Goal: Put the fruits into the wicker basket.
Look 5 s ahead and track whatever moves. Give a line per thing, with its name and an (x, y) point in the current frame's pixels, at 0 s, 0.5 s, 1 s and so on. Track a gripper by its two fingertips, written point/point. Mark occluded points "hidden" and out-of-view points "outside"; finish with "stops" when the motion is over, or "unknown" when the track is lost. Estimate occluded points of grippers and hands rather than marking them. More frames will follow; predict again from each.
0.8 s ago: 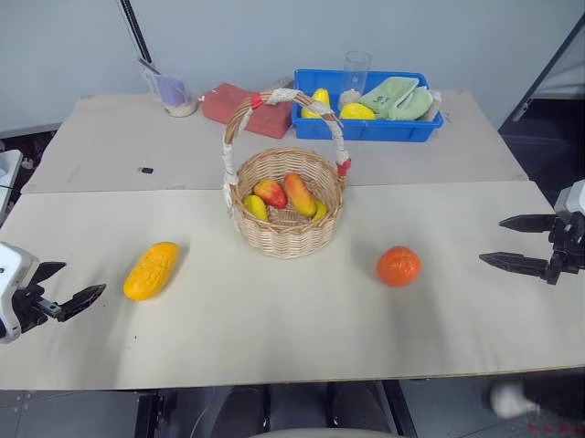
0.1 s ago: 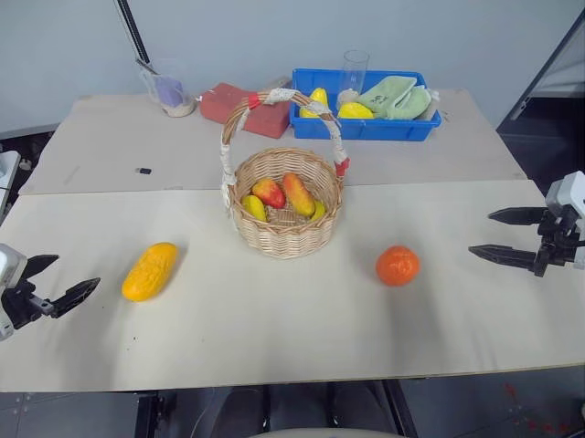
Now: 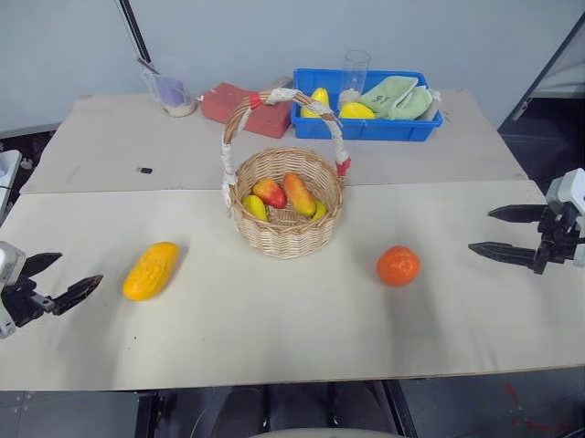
yellow papaya: (151, 271) (153, 269) (157, 268) (209, 236) (283, 190) (292, 195) (292, 195) (292, 195) (292, 194) (288, 193) (286, 193)
orange: (399, 266) (399, 266) (399, 266) (399, 266) (399, 266) (400, 266) (402, 263) (362, 222) (305, 195) (286, 209) (283, 210)
left gripper: (62, 254)/(103, 276) (107, 250)/(144, 266) (146, 248)/(178, 260) (204, 215)/(229, 235) (284, 162)/(304, 200) (293, 191)/(306, 239) (289, 227)/(294, 279) (261, 231)/(270, 282) (234, 214)/(252, 261) (238, 203)/(259, 250) (241, 200)/(262, 247)
right gripper: (487, 214)/(468, 245) (431, 204)/(423, 248) (383, 195)/(384, 249) (383, 188)/(381, 243) (403, 192)/(392, 243) (419, 217)/(400, 258) (414, 238)/(392, 269) (373, 206)/(348, 238) (320, 160)/(293, 196) (339, 157)/(310, 188) (353, 154)/(329, 172)

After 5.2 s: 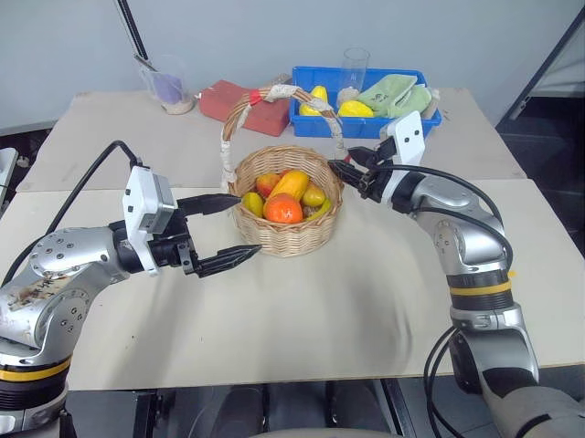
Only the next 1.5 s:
yellow papaya: (286, 193) (325, 177) (374, 173) (384, 172)
orange: (283, 210) (311, 191) (354, 180) (363, 178)
wicker basket: (288, 187) (325, 167) (374, 160) (385, 160)
small red-yellow mango: (276, 186) (310, 169) (358, 161) (368, 160)
long orange-yellow mango: (309, 190) (343, 175) (387, 175) (396, 175)
small yellow-green fruit: (256, 207) (292, 183) (339, 170) (348, 168)
left gripper: (242, 199)/(262, 246) (245, 195)/(266, 242) (247, 189)/(268, 235) (170, 219)/(201, 250)
right gripper: (346, 151)/(327, 162) (378, 145)/(368, 147) (431, 149)/(420, 147) (478, 175)/(449, 192)

